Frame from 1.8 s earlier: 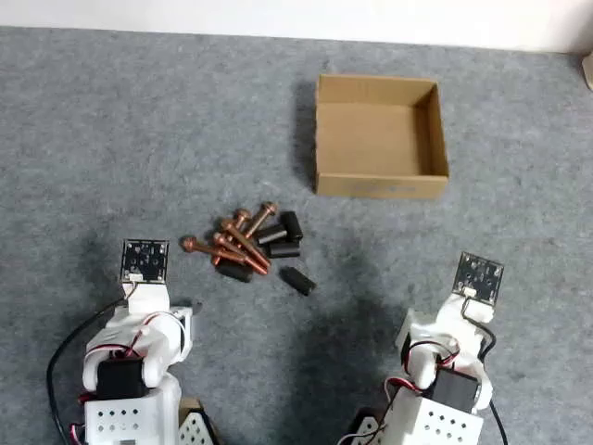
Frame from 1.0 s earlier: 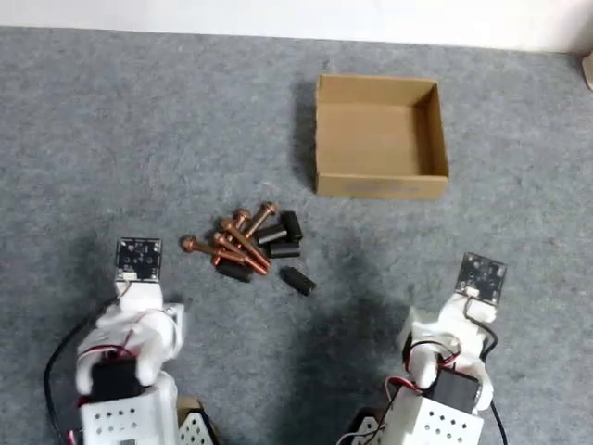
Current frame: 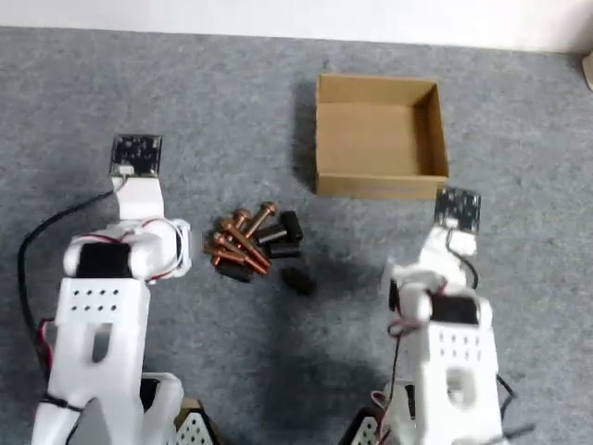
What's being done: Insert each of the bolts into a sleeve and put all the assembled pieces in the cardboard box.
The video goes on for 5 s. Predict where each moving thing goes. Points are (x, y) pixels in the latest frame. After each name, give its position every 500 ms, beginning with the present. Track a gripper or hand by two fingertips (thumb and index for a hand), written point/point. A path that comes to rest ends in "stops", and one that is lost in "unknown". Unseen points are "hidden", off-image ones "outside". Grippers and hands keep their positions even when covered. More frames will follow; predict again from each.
left gripper: (167, 239)/(180, 239) (174, 252)/(187, 253) (146, 248)/(159, 244) (141, 247)/(153, 242) (141, 247)/(153, 242) (142, 247)/(154, 242) (142, 247)/(154, 242) (142, 247)/(154, 242) (140, 244)/(152, 240) (140, 244)/(152, 239) (152, 244)/(164, 240)
right gripper: (402, 273)/(414, 273) (396, 275)/(409, 277) (387, 276)/(400, 276) (334, 274)/(347, 269) (293, 299)/(312, 283) (288, 302)/(313, 281) (287, 289)/(309, 270) (292, 279)/(307, 266) (297, 272)/(311, 260) (320, 267)/(336, 256) (340, 271)/(357, 263)

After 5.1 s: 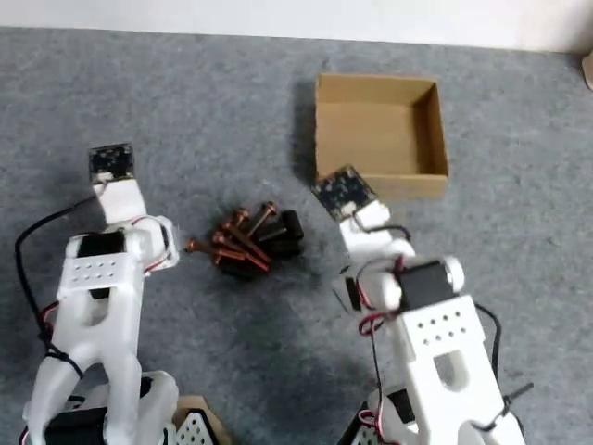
copper bolt: (246, 242) (246, 242) (244, 242) (237, 239) (231, 237) (228, 236) (228, 236) (230, 228) (219, 231) (213, 233) (213, 240)
copper bolt: (215, 250) (215, 250) (215, 251) (214, 253) (213, 255) (212, 256) (212, 256) (211, 258) (207, 274) (205, 280) (204, 284)
copper bolt: (241, 252) (241, 252) (241, 252) (240, 254) (239, 255) (239, 256) (239, 256) (244, 249) (235, 264) (229, 271) (225, 274)
copper bolt: (230, 236) (230, 236) (230, 236) (230, 236) (230, 236) (230, 236) (230, 236) (227, 235) (218, 234) (212, 236) (210, 243)
black sleeve: (235, 269) (235, 269) (235, 269) (235, 270) (235, 271) (234, 272) (234, 272) (234, 272) (231, 290) (230, 297) (230, 297)
left gripper: (155, 244)/(167, 240) (173, 242)/(185, 240) (191, 235)/(204, 231) (190, 240)/(202, 234) (189, 246)/(200, 238) (201, 237)/(212, 229) (209, 242)/(221, 234) (216, 235)/(228, 227) (209, 237)/(222, 228) (203, 237)/(218, 230) (203, 241)/(218, 240)
right gripper: (344, 273)/(360, 264) (341, 292)/(357, 282) (339, 292)/(356, 282) (340, 295)/(356, 284) stops

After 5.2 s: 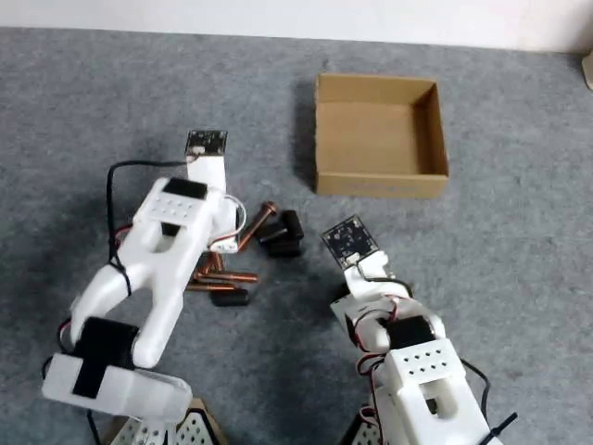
copper bolt: (214, 245) (221, 249) (221, 245) (219, 241) (219, 241) (219, 241) (217, 243) (212, 248) (208, 252) (212, 254) (221, 225)
copper bolt: (209, 246) (215, 247) (222, 248) (224, 248) stops
left gripper: (204, 244)/(220, 245) (204, 246)/(238, 248) (203, 238)/(235, 234) (199, 230)/(223, 218) (193, 236)/(221, 217) (193, 247)/(224, 226) (194, 253)/(225, 233) (192, 254)/(219, 235) (189, 255)/(214, 237) (200, 252)/(217, 242) (208, 216)/(222, 208)

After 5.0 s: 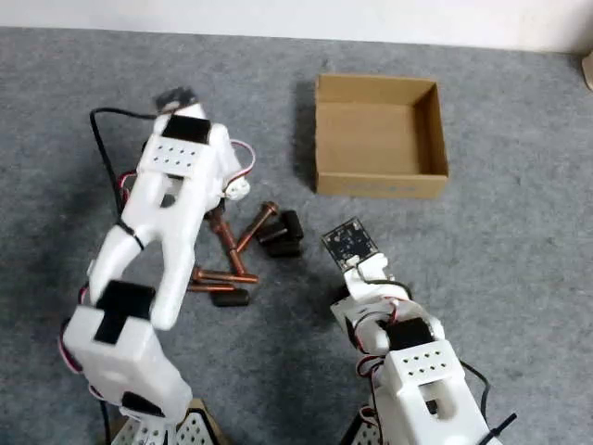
black sleeve: hidden hidden hidden (312, 263) (296, 261) (296, 254) (296, 247) (295, 243) (297, 243) stops
copper bolt: (221, 225) (228, 200) (206, 218) (216, 212) (235, 174) (248, 181) (261, 187) (273, 193) (276, 194) (277, 194) (280, 200)
left gripper: (208, 216)/(222, 208) (220, 182)/(235, 182) (198, 210)/(216, 211) (211, 209)/(231, 206) (233, 169)/(255, 164) (245, 175)/(268, 171) (258, 181)/(281, 177) (270, 186)/(293, 184) (273, 187)/(297, 185) (275, 186)/(298, 185) (277, 194)/(299, 193)
right gripper: (340, 299)/(357, 289) (340, 299)/(357, 289) (340, 283)/(357, 273) (299, 254)/(317, 247) (279, 258)/(301, 246) (280, 251)/(301, 239) (280, 244)/(302, 232) (280, 239)/(302, 228) (282, 239)/(303, 228) stops

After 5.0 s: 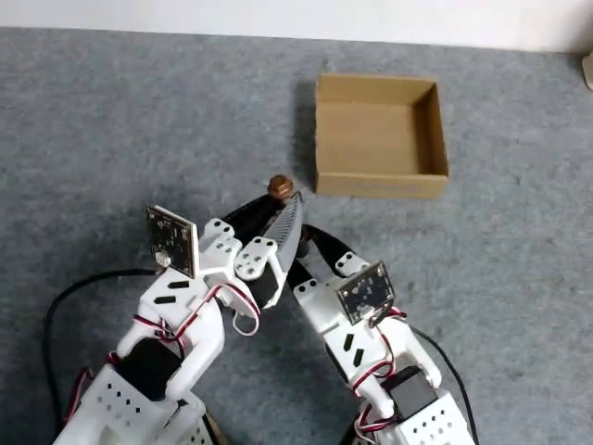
black sleeve: (300, 240) (303, 240) hidden (304, 246) (316, 231) (340, 194) (364, 157) hidden hidden hidden (376, 155)
copper bolt: (280, 200) (292, 225) (299, 234) (306, 242) (318, 228) (342, 190) (366, 152) hidden hidden hidden hidden
left gripper: (277, 194)/(299, 193) (288, 217)/(310, 220) (293, 216)/(323, 229) (297, 214)/(326, 229) (285, 209)/(296, 211) (250, 199)/(261, 201) (216, 188)/(226, 190) (209, 186)/(219, 188) stops
right gripper: (284, 235)/(305, 225) (289, 235)/(310, 224) (290, 234)/(312, 224) (291, 233)/(313, 222) (302, 220)/(323, 210) (326, 187)/(348, 178) (351, 155)/(373, 146) (360, 151)/(381, 144) (364, 154)/(385, 148) (360, 156)/(391, 146) (369, 117)/(399, 109)
human hand on the right: outside outside outside outside outside outside outside outside (479, 443)/(465, 431) (466, 442)/(450, 425) outside

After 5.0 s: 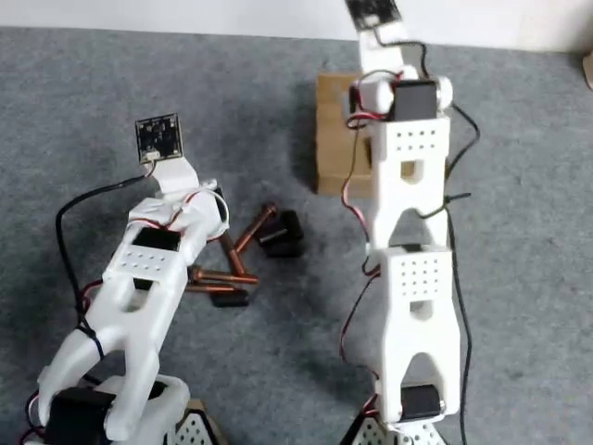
left gripper: (209, 186)/(219, 188) (209, 187)/(219, 189) (209, 188)/(219, 190) (194, 191)/(206, 192) (183, 191)/(197, 192) (181, 188)/(195, 189) (174, 185)/(187, 184) stops
right gripper: (369, 117)/(399, 109) (383, 129)/(405, 121) (397, 141)/(410, 133) (364, 219)/(376, 210) (327, 262)/(340, 252) (285, 251)/(302, 243) (276, 246)/(303, 235) (273, 239)/(300, 228) (275, 238)/(301, 230) (278, 239)/(301, 233) (281, 241)/(300, 236)

